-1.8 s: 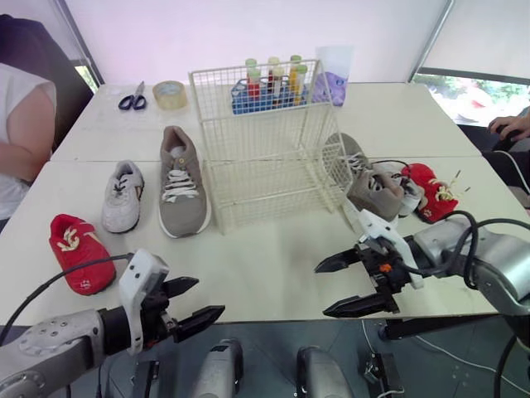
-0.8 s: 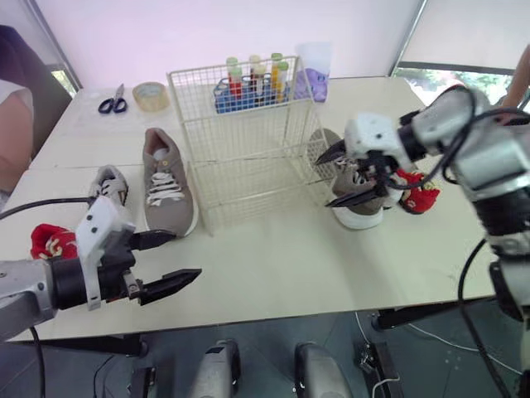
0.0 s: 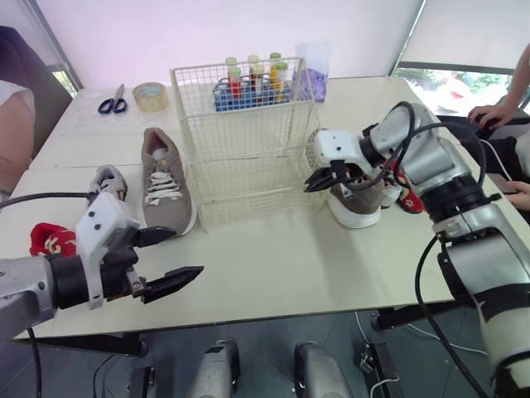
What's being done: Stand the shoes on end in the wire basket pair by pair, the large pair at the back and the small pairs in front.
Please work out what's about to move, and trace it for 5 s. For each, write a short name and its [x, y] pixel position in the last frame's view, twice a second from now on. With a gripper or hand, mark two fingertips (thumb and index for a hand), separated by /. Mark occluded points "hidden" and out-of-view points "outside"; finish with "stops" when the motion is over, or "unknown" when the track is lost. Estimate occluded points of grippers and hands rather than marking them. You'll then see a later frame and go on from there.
white wire basket: [250, 143] [263, 141] [264, 142] [262, 144] [254, 144] [253, 144] [252, 143] [249, 142] stops
large grey sneaker: [346, 178] [347, 178] [349, 179] [344, 180] [337, 178] [336, 178] [368, 105] [387, 35] [306, 43] [209, 90] [204, 115]
large grey sneaker: [166, 185] [168, 183] [169, 183] [169, 186] [163, 186] [161, 187] [159, 187] [155, 187] stops
small white sneaker: [377, 181] [378, 181] [379, 182] [373, 182] [368, 179] [367, 179] [367, 178] [366, 176] stops
small white sneaker: [105, 202] [107, 201] [108, 201] [109, 202] [103, 204] [101, 205] [99, 205] [95, 206] stops
left gripper: [177, 232]/[204, 268] [185, 231]/[210, 265] [190, 211]/[217, 231] [225, 213]/[259, 226] [224, 215]/[260, 227] [219, 221]/[255, 232] [209, 214]/[244, 225] [198, 211]/[231, 221] [155, 163]/[175, 164] [110, 99]/[121, 89] [133, 124]/[141, 110]
right gripper: [305, 183]/[304, 191] [301, 193]/[301, 200] [317, 138]/[313, 164] [422, 158]/[383, 165] [383, 185]/[347, 193] [354, 181]/[343, 187] [388, 107]/[380, 120] [416, 32]/[409, 45] [368, 28]/[359, 39] [299, 73]/[292, 94] [303, 97]/[294, 115]
hand on the left: [490, 129]/[479, 126] [492, 129]/[481, 127] outside [484, 133]/[475, 130] [478, 130]/[468, 128] [479, 129]/[470, 126] outside outside outside outside outside
hand on the right: [508, 183]/[505, 196] [510, 184]/[508, 197] outside [503, 186]/[501, 198] [494, 182]/[492, 194] [496, 181]/[493, 193] [499, 179]/[496, 192] [501, 178]/[498, 192] outside outside outside

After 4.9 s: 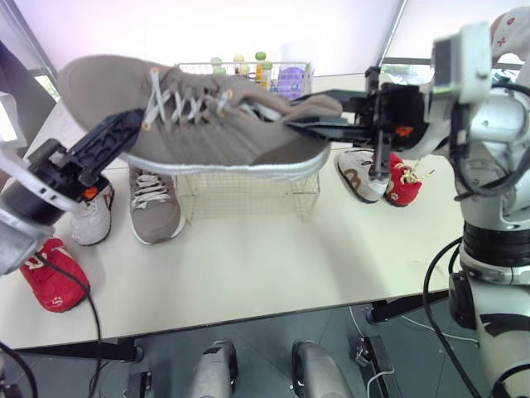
large grey sneaker: [203, 119] [207, 102] [210, 86] [231, 79] [256, 74] [265, 63] [276, 43] [285, 32] [298, 31] [286, 57] [273, 80]
left gripper: [134, 124]/[142, 111] [130, 122]/[133, 108] [126, 121]/[124, 104] [149, 119]/[147, 103] [179, 118]/[178, 103] [181, 126]/[188, 113] [174, 151]/[201, 146] [173, 164]/[209, 162] [175, 169]/[209, 167] stops
right gripper: [293, 100]/[284, 123] [341, 82]/[336, 85] [388, 63]/[389, 47] [347, 64]/[349, 46] [285, 69]/[286, 53] [279, 55]/[279, 45] [293, 16]/[285, 18] [306, 1]/[295, 7] [330, 6]/[315, 13] [316, 31]/[284, 68] [319, 36]/[292, 71]
hand on the right: outside outside [500, 182]/[499, 193] [494, 181]/[496, 193] [487, 181]/[492, 193] [488, 180]/[494, 193] [496, 179]/[500, 192] outside outside [495, 176]/[499, 189] [489, 176]/[494, 189]

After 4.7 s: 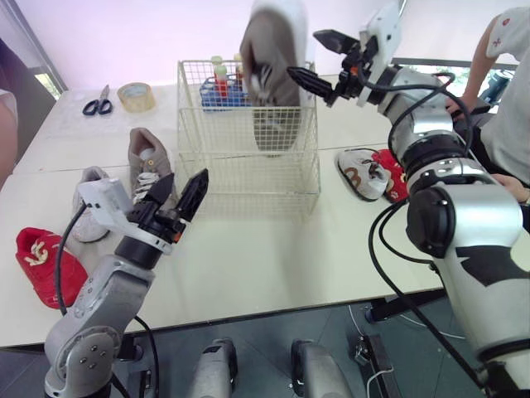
white wire basket: [248, 139] [249, 139] [244, 141] [243, 142] [243, 146] [244, 150] [244, 154] [243, 154] [240, 154] [237, 154] [234, 153]
large grey sneaker: [275, 76] [272, 83] [264, 86] [263, 86] [260, 88] [260, 92] [260, 94] [258, 93] [253, 90] [251, 92] [247, 91]
large grey sneaker: [154, 186] [155, 185] [151, 188] [151, 188] [151, 188] [152, 188] [151, 188] [150, 189] [144, 190] [143, 189] [133, 178]
small white sneaker: [364, 174] [364, 174] [359, 174] [358, 174] [358, 174] [359, 174] [358, 174] [358, 174] [357, 172] [351, 172] [347, 170]
small white sneaker: [93, 205] [94, 205] [91, 208] [90, 208] [91, 208] [91, 208] [91, 208] [89, 209] [84, 211] [83, 211] [79, 213]
left gripper: [174, 172]/[207, 168] [175, 173]/[209, 170] [171, 193]/[207, 206] [177, 199]/[212, 212] [181, 201]/[216, 214] [185, 199]/[220, 211] [180, 195]/[214, 206] [138, 185]/[168, 191] [108, 172]/[120, 168] [131, 172]/[138, 175] [116, 164]/[122, 169]
right gripper: [313, 34]/[287, 70] [323, 37]/[295, 72] [289, 153]/[292, 194] [280, 192]/[284, 213] [288, 199]/[288, 208] [291, 202]/[292, 218] [292, 196]/[297, 224] [296, 166]/[306, 211] [289, 181]/[305, 235] [289, 183]/[296, 236] [291, 175]/[295, 226]
hand on the left: [454, 119]/[444, 117] [455, 119]/[445, 117] [446, 120]/[436, 118] [447, 120]/[437, 118] [449, 120]/[439, 119] [449, 121]/[439, 120] [449, 121]/[439, 120] [447, 119]/[437, 117] [446, 115]/[436, 114] [440, 117]/[431, 115] [435, 115]/[426, 113]
hand on the right: [492, 175]/[496, 188] [488, 177]/[493, 190] [481, 174]/[485, 187] [477, 175]/[484, 187] [479, 176]/[486, 187] [479, 176]/[486, 187] [478, 175]/[484, 187] outside outside outside outside

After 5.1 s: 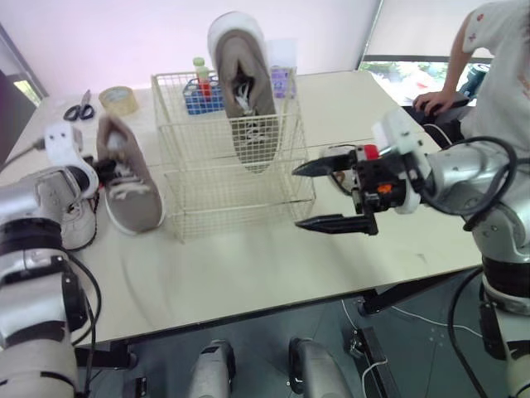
white wire basket: [233, 153] [252, 150] [252, 150] [252, 150] [252, 150] [253, 150] [251, 151] [248, 152] [264, 155] [272, 157] [275, 157]
large grey sneaker: [246, 90] [266, 90] [266, 90] [268, 90] [272, 90] [273, 90] [269, 91] [265, 93] [284, 96] [291, 95] [295, 95]
large grey sneaker: [130, 176] [120, 25] [197, 25] [204, 50] [209, 66] [209, 80] [205, 92] [202, 93] [222, 96] [227, 96] [229, 95]
small white sneaker: [347, 170] [362, 173] [362, 173] [362, 173] [362, 173] [363, 173] [361, 174] [358, 175] [375, 181] [384, 183] [388, 183]
small white sneaker: [78, 213] [93, 201] [92, 201] [93, 201] [94, 200] [95, 199] [94, 200] [90, 203] [115, 195] [118, 195] [119, 197]
left gripper: [111, 163]/[117, 167] [76, 0]/[93, 7] [170, 4]/[190, 32] [185, 20]/[202, 56] [192, 46]/[212, 68] [181, 74]/[211, 75] [165, 104]/[205, 106] [169, 147]/[209, 161] [184, 203]/[220, 222] [205, 227]/[236, 251] [231, 240]/[258, 270]
right gripper: [291, 172]/[295, 224] [320, 126]/[314, 167] [340, 134]/[327, 173] [342, 137]/[328, 177] [336, 140]/[323, 180] [328, 139]/[315, 178] [324, 140]/[313, 177] [324, 150]/[316, 187] [323, 182]/[319, 217] [345, 195]/[338, 227] [377, 198]/[363, 226]
hand on the left: [434, 114]/[426, 113] outside [449, 122]/[439, 120] [448, 122]/[438, 121] outside outside outside outside [487, 147]/[475, 148] [479, 141]/[478, 151] [475, 134]/[480, 152]
hand on the right: outside outside outside outside outside outside outside [470, 153]/[476, 162] [498, 151]/[480, 161] outside outside

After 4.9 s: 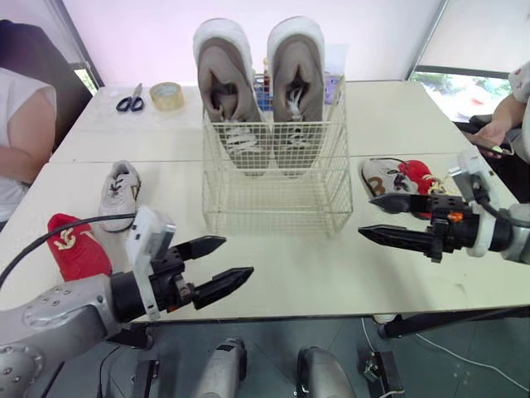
white wire basket: [277, 158] [271, 157] [271, 157] [268, 156] [265, 156] [264, 156] [262, 156] stops
large grey sneaker: [297, 95] [288, 95] [288, 95] [285, 95] [282, 96] [280, 95] [277, 95] stops
large grey sneaker: [231, 95] [222, 95] [223, 95] [220, 97] [217, 98] [216, 97] [214, 97] stops
small white sneaker: [389, 183] [381, 181] [381, 181] [377, 178] [366, 166] [322, 115] [278, 64] [251, 57] [216, 47] [188, 16] [212, 32]
small white sneaker: [120, 197] [113, 200] [113, 200] [112, 200] [111, 201] [108, 201] [106, 201] [104, 202] stops
left gripper: [226, 240]/[253, 269] [249, 241]/[276, 274] [247, 236]/[275, 267] [241, 233]/[269, 262] [231, 216]/[258, 240] [203, 141]/[224, 148] [174, 67]/[190, 56] [174, 53]/[185, 37] [163, 49]/[165, 33] [140, 28]/[133, 10] [169, 52]/[164, 33]
right gripper: [369, 201]/[358, 230] [410, 187]/[382, 209] [409, 201]/[376, 208] [400, 192]/[377, 198] [386, 174]/[371, 181] [352, 121]/[338, 139] [318, 69]/[305, 98] [308, 54]/[286, 93] [310, 62]/[293, 79] [299, 52]/[302, 30] [272, 17]/[275, 5]
hand on the left: [477, 136]/[482, 153] [468, 127]/[475, 148] [502, 138]/[484, 156] [499, 144]/[496, 160] [497, 148]/[506, 163] outside outside outside outside [493, 147]/[479, 155] [492, 147]/[478, 155]

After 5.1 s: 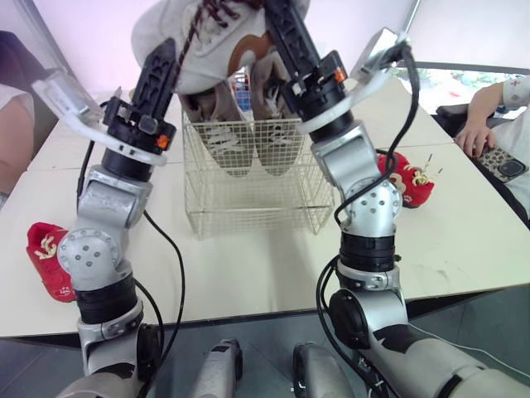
large grey sneaker: [211, 97] [210, 95] [208, 94] [207, 93] [206, 93] [203, 94] [199, 92] [200, 93] [202, 93] stops
small white sneaker: [217, 35] [251, 64] [284, 93] [304, 121] [300, 149] [298, 156] stops
small white sneaker: [101, 202] [100, 202] [99, 202] [99, 202] [99, 202] [97, 204] [93, 205] [70, 168] [43, 121] [17, 75] [136, 60]
left gripper: [175, 56]/[171, 38] [186, 110]/[194, 103] [197, 163]/[217, 168] [200, 194]/[227, 206] [191, 191]/[217, 202] [78, 169]/[92, 168] [63, 191]/[73, 188] [48, 157]/[57, 152] [25, 105]/[33, 99] [2, 54]/[10, 46] [122, 48]/[112, 60]
right gripper: [267, 10]/[270, 0] [284, 33]/[287, 36] [301, 56]/[304, 71] [316, 73]/[316, 100] [329, 82]/[320, 118] [313, 113]/[330, 166] [293, 168]/[309, 221] [295, 171]/[305, 218] [303, 160]/[306, 202] [311, 148]/[308, 186] [317, 135]/[311, 169]
hand on the left: [492, 147]/[478, 155] outside outside outside outside outside [489, 137]/[472, 139] [490, 119]/[473, 118] [491, 97]/[473, 92] [492, 75]/[474, 66] [486, 73]/[467, 70]

